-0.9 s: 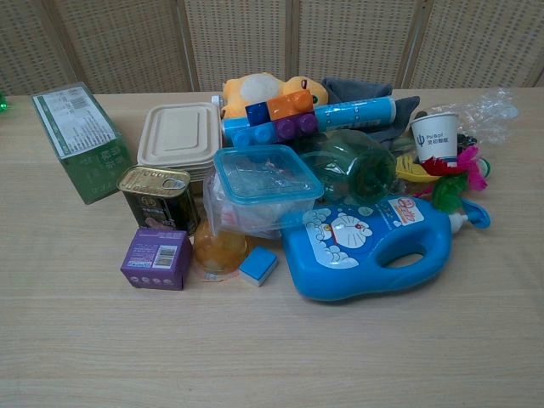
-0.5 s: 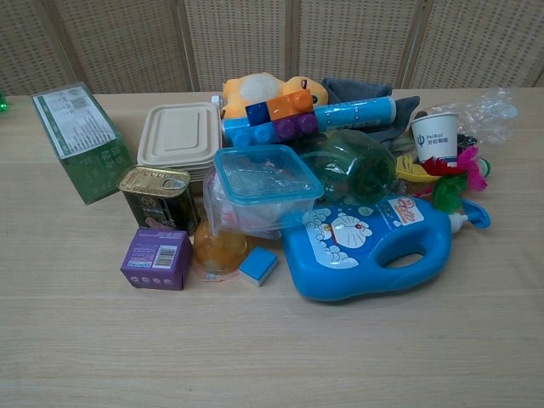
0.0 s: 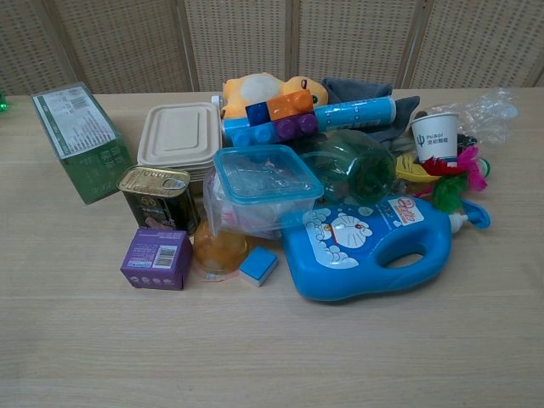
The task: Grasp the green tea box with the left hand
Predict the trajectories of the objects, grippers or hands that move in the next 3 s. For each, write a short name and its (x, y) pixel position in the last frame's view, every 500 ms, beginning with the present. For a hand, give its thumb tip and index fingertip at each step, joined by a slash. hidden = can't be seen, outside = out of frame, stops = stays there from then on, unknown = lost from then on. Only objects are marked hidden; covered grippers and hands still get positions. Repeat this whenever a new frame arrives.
green tea box: (83, 142) (83, 142) (83, 142) (96, 143) (104, 139) (98, 137) (100, 96)
stack of beige food containers: (180, 140) (180, 140) (180, 140) (181, 140) (191, 138) (192, 138) (201, 118)
yellow plush toy: (274, 96) (274, 96) (274, 96) (274, 96) (283, 93) (286, 93) (294, 91)
light blue tube: (310, 118) (310, 118) (310, 118) (312, 118) (318, 120) (320, 120) (328, 119)
grey cloth: (368, 109) (368, 109) (368, 109) (369, 109) (376, 109) (377, 109) (384, 108)
left robot hand: outside (14, 156)/(77, 95) (46, 157)/(106, 103) (76, 161)/(135, 111) (97, 160)/(148, 113) (102, 156)/(143, 110) (107, 116)/(141, 61)

